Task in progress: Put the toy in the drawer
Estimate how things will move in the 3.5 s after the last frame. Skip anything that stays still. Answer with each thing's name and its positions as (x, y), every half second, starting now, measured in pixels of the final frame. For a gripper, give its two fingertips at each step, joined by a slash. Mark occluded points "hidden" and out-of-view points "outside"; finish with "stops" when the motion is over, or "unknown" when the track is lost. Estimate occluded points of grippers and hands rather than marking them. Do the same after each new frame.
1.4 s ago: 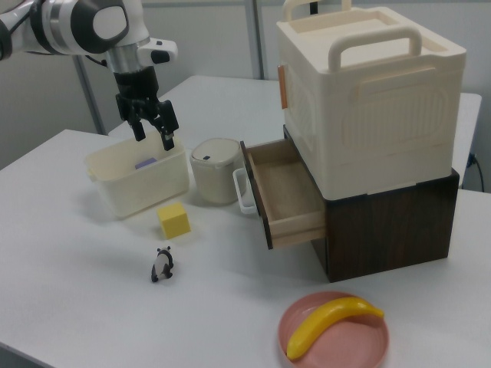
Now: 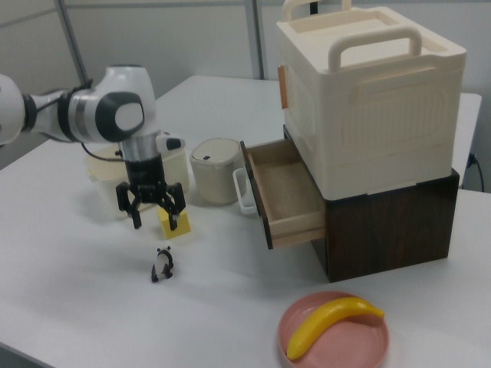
panda toy: (162, 265) (161, 265) (186, 233) (218, 192) (250, 151) (275, 163) (284, 181) (281, 188)
gripper: (173, 228)/(140, 227) (174, 256)/(150, 257) (168, 256)/(154, 257) (183, 175)/(168, 175) (250, 131)/(235, 135) (285, 157)/(270, 161) (291, 170)/(263, 178) (232, 153)/(200, 156)

